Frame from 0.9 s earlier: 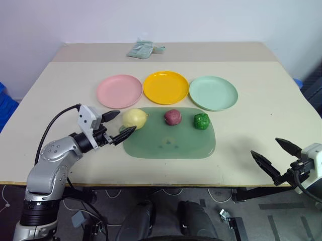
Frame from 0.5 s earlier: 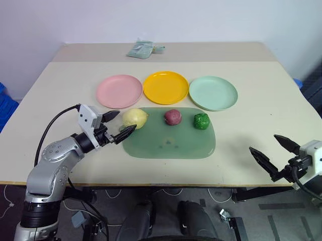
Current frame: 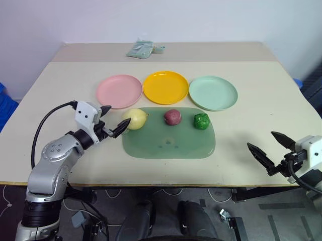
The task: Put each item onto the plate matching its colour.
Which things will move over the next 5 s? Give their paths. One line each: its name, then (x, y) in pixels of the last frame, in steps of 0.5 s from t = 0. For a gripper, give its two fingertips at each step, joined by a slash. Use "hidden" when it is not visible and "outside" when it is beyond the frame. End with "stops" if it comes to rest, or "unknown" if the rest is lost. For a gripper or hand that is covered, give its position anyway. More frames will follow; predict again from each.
yellow pear: (134, 119) (134, 119) (134, 119) (134, 119) (135, 116) (138, 110) (162, 72) (162, 78) (160, 84) (159, 87) (158, 90)
left gripper: (112, 106)/(131, 118) (114, 99)/(134, 107) (117, 102)/(138, 109) (123, 106)/(143, 113) (126, 108)/(142, 116) (128, 104)/(145, 111) (152, 69)/(168, 73) (154, 70)/(176, 75) (158, 82)/(179, 92) (164, 96)/(181, 109) (171, 109)/(184, 126)
right gripper: (271, 132)/(247, 143) (252, 114)/(232, 132) (230, 114)/(216, 135) (219, 112)/(207, 135) (220, 111)/(207, 134) (223, 110)/(208, 132) (226, 106)/(210, 127) (231, 105)/(213, 125) (233, 104)/(213, 124) stops

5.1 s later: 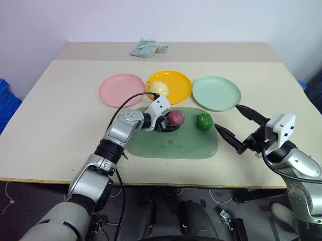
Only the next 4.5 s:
yellow pear: (158, 90) (159, 90) (158, 90) (156, 91) (154, 91) (154, 91) (154, 91) (154, 91) (154, 91) (149, 91)
reddish-purple round fruit: (175, 117) (149, 97) (128, 80) (121, 87) (116, 92) (116, 92) (116, 92) (116, 92) (116, 93) (110, 94)
green round vegetable: (204, 122) (204, 122) (204, 122) (202, 121) (201, 121) (201, 121) (201, 121) (198, 123) (215, 82) (210, 80)
left gripper: (170, 111)/(181, 127) (142, 95)/(156, 104) (119, 80)/(135, 84) (130, 86)/(146, 94) (136, 96)/(151, 111) (131, 112)/(137, 137) (133, 119)/(136, 147) (134, 120)/(137, 148) (138, 104)/(146, 129) (139, 94)/(155, 112)
right gripper: (235, 105)/(214, 124) (232, 102)/(212, 121) (227, 99)/(209, 118) (227, 104)/(209, 122) (226, 116)/(207, 132) (221, 118)/(203, 133) (209, 116)/(194, 129) (203, 118)/(191, 126) (222, 77)/(207, 84) (224, 80)/(206, 89)

